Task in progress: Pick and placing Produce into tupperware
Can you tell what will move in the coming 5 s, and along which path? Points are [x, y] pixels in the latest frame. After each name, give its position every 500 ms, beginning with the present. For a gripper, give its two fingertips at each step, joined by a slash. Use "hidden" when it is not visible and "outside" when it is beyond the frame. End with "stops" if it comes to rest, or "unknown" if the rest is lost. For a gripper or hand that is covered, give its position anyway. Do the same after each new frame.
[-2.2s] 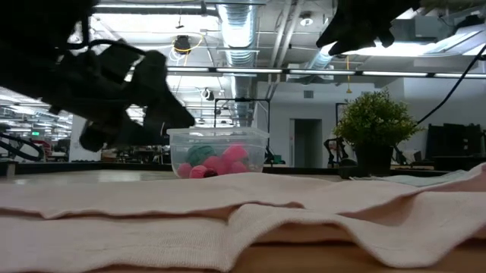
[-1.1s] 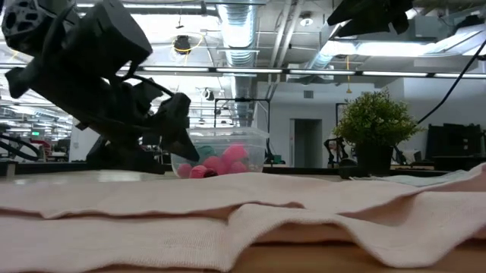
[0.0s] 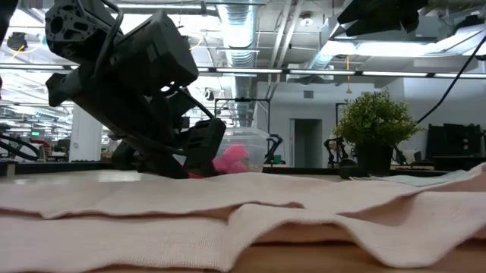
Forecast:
pink toy strawberry: [198, 173] [201, 171] [203, 153] [209, 114] [214, 106] [206, 138] [197, 169] stops
robot's left gripper: [190, 177]/[214, 177] [198, 175]/[205, 174] [198, 173]/[202, 172] [209, 93]/[213, 91] [206, 116]/[212, 115] [204, 112]/[219, 108] [197, 119]/[214, 110] [195, 158]/[213, 152] [205, 170]/[223, 166] [207, 171]/[225, 168] [206, 175]/[224, 173]

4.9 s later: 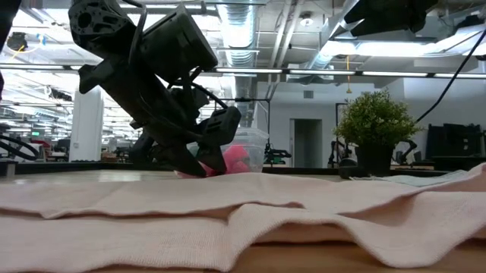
dark red toy fruit: [217, 175] [213, 174] hidden [212, 113] [213, 114] [200, 141] [191, 162] stops
robot's left gripper: [206, 174]/[224, 172] [207, 180]/[220, 179] [205, 181]/[211, 180] [221, 120]/[227, 117] [222, 112]/[227, 110] [223, 113]/[236, 106] [226, 73]/[241, 61] [178, 41]/[183, 19] [147, 6]/outside outside outside
robot's right gripper: [346, 22]/[352, 35] [346, 21]/[352, 35] [346, 21]/[352, 35] [346, 21]/[353, 35] [346, 22]/[352, 35] [346, 23]/[352, 36] [331, 25]/[340, 37] [293, 2]/[299, 19] [266, 49]/[273, 61] [257, 95]/[266, 103] [238, 114]/[246, 120]

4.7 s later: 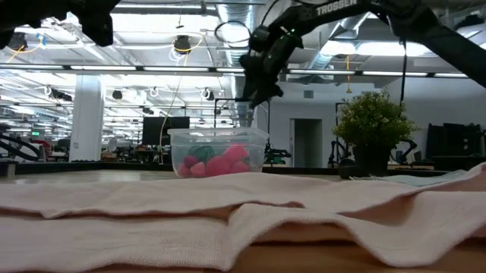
robot's left gripper: outside outside outside outside outside [140, 10]/outside [140, 10]/outside [139, 9]/outside [139, 12]/outside [140, 12]/outside [148, 30]/[146, 6]
robot's right gripper: [245, 101]/[253, 108] [238, 128]/[247, 132] [236, 138]/[243, 142] [242, 149]/[246, 151] [237, 151]/[241, 155] [227, 139]/[239, 147] [220, 138]/[234, 148] [231, 158]/[246, 165] [225, 158]/[240, 168] [224, 151]/[238, 161] [224, 65]/[233, 78]

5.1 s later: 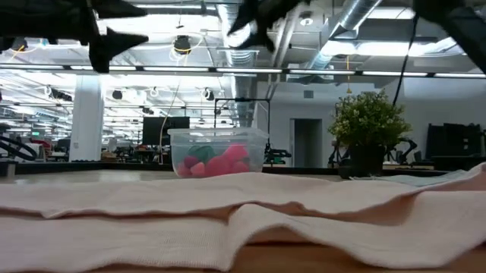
robot's left gripper: [150, 36]/[149, 14] [169, 53]/[173, 35] [187, 88]/[196, 74] [194, 77]/[201, 62] [190, 82]/[199, 69] [207, 109]/[219, 101] [220, 128]/[232, 121] [222, 146]/[232, 141] [221, 157]/[232, 153] [222, 164]/[232, 161] [224, 172]/[235, 169]
robot's right gripper: [225, 47]/[234, 61] outside/[234, 10] outside outside outside outside outside outside outside outside outside/[382, 5]

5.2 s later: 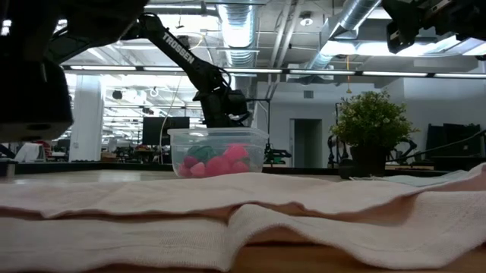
robot's left gripper: [224, 172]/[233, 169] [228, 169]/[231, 169] [227, 170]/[230, 169] [224, 176]/[231, 174] [229, 173]/[233, 172] [232, 167]/[236, 166] [232, 138]/[236, 136] [245, 121]/[248, 117] [235, 126]/[239, 123] [223, 137]/[227, 137] [228, 137]/[234, 136]
robot's right gripper: outside/[382, 5] outside/[381, 5] outside/[381, 6] outside/[381, 6] outside/[379, 10] outside/[379, 10] outside/[379, 11] outside/[380, 17] outside outside outside

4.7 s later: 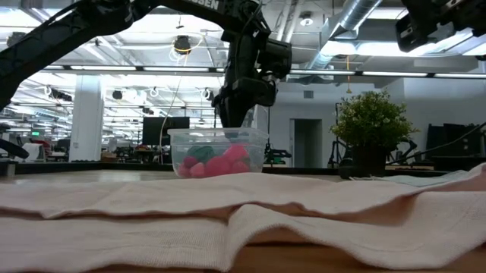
robot's left gripper: [227, 137]/[231, 136] [247, 126]/[255, 123] outside outside [305, 17]/[315, 2] outside outside [180, 15]/outside [163, 32]/[158, 14] [162, 47]/[156, 30] [162, 50]/[156, 33]
robot's right gripper: outside outside outside outside/[367, 22] outside/[365, 20] [377, 1]/[362, 24] outside/[351, 20] [302, 47]/[305, 60] [279, 81]/[284, 89] [267, 98]/[269, 104] [265, 129]/[266, 134]

